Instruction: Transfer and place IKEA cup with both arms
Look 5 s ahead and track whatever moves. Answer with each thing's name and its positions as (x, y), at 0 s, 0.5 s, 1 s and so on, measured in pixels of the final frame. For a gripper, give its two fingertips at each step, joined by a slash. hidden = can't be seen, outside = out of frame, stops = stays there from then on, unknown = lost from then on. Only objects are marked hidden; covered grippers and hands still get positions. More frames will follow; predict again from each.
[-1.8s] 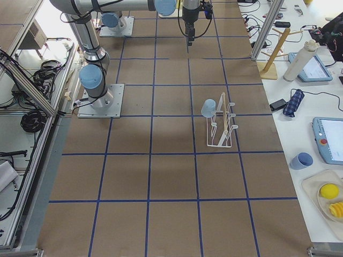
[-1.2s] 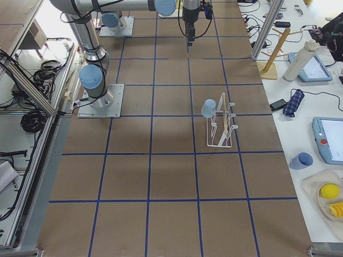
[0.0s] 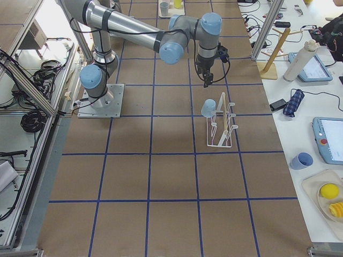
robot's left gripper: outside outside outside outside outside outside outside outside outside outside (180, 0)/outside
robot's right gripper: (199, 73)/(205, 86) (204, 87)/(210, 100) (206, 94)/(212, 106) (207, 97)/(213, 110) (208, 99)/(214, 111) (209, 102)/(213, 111) (209, 99)/(214, 108) (201, 82)/(206, 91) (189, 62)/(192, 72) (182, 36)/(182, 49) (181, 19)/(178, 31)

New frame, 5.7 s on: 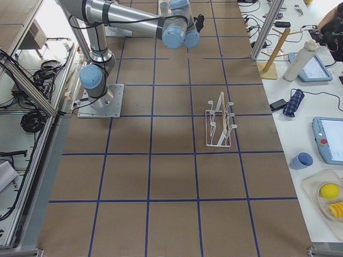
robot's left gripper: (178, 1)/outside outside outside outside outside outside outside outside outside stops
robot's right gripper: (180, 3)/(177, 14) outside/(178, 8) outside/(176, 5) outside/(172, 3) outside/(170, 2) outside/(171, 4) outside/(178, 9) (180, 2)/(177, 19) (172, 16)/(171, 33) (171, 32)/(174, 47) (181, 38)/(185, 49)

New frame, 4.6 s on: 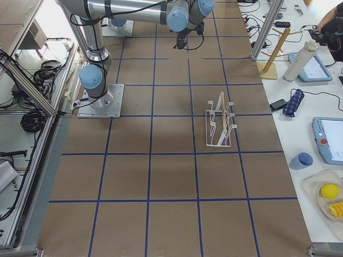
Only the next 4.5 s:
robot's left gripper: outside outside (181, 1)/(181, 1) (180, 7)/(180, 7) (179, 10)/(179, 10) (179, 9)/(179, 11) outside/(181, 5) outside outside outside
robot's right gripper: (171, 34)/(175, 48) (182, 38)/(186, 48) (190, 33)/(193, 43) stops

